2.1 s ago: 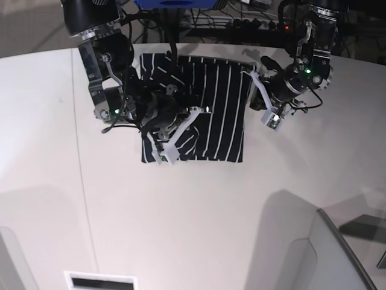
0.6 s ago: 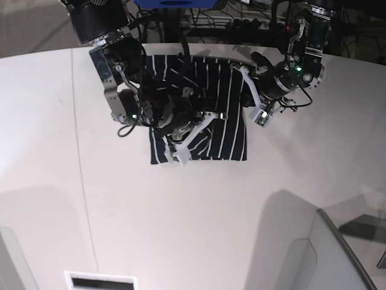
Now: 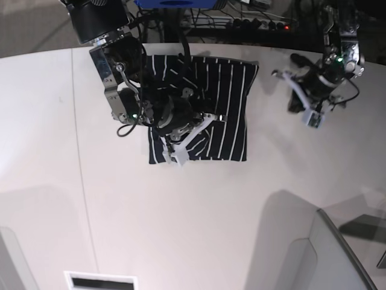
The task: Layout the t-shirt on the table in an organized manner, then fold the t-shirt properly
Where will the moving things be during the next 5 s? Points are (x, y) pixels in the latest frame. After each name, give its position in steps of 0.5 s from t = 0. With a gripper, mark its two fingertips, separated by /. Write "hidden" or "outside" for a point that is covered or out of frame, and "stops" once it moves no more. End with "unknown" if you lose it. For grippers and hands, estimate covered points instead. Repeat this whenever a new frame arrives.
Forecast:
robot's left gripper: (291, 108)/(291, 108) (327, 77)/(327, 77) (326, 78)/(326, 78) (327, 79)/(327, 79) (339, 77)/(339, 77) (340, 74)/(340, 74) (340, 74)/(340, 74) (342, 67)/(342, 67) (338, 65)/(338, 65) (337, 65)/(337, 65) (299, 96)/(291, 93)
robot's right gripper: (215, 124)/(213, 123) (238, 119)/(223, 120) (264, 122)/(232, 129) (285, 106)/(253, 122) (191, 139)/(189, 140) (160, 136)/(160, 136) (222, 83)/(222, 83) (224, 98)/(224, 98) (242, 96)/(242, 96) (240, 121)/(240, 121) (148, 127)/(148, 127)

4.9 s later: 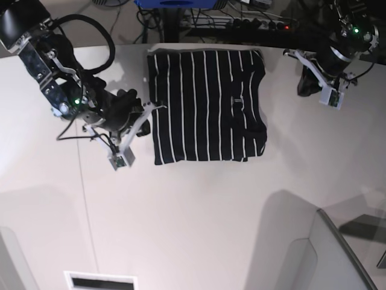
navy striped t-shirt: (207, 107) (207, 107) (207, 107) (209, 107) (218, 109) (211, 113) (200, 116) (188, 117) (183, 120) (183, 121) (187, 122)
robot's left gripper: (299, 90)/(299, 90) (276, 117)/(245, 108) (253, 107)/(226, 102) (233, 100)/(230, 100) (247, 120)/(246, 117) (211, 136)/(211, 132) (201, 136)/(201, 133) (185, 134)/(185, 130) (185, 138)/(184, 134) (188, 137)/(187, 133) (190, 137)/(189, 133)
robot's right gripper: (152, 132)/(152, 132) (144, 112)/(144, 112) (144, 106)/(144, 106) (143, 101)/(143, 101) (123, 117)/(123, 117) (108, 114)/(108, 114) (84, 114)/(84, 114) (82, 120)/(81, 120) (78, 113)/(78, 113) stops

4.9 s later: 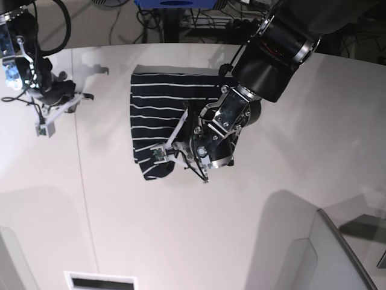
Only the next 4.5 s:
navy striped t-shirt: (184, 123) (194, 122) (195, 123) (195, 123) (195, 123) (193, 124) (187, 124) stops
robot's left gripper: (190, 137)/(189, 133) (204, 150)/(201, 137) (203, 199)/(197, 162) (276, 137)/(276, 137) (257, 114)/(257, 114) (232, 133)/(232, 133) (230, 144)/(230, 144) (259, 106)/(259, 106) (269, 6)/(269, 6) outside
robot's right gripper: (78, 111)/(78, 111) (78, 111)/(78, 111) (80, 112)/(80, 112) (125, 112)/(125, 112) (136, 105)/(135, 105) (149, 90)/(149, 90) (137, 90)/(137, 90) (90, 83)/(90, 83) (79, 12)/(79, 12) outside

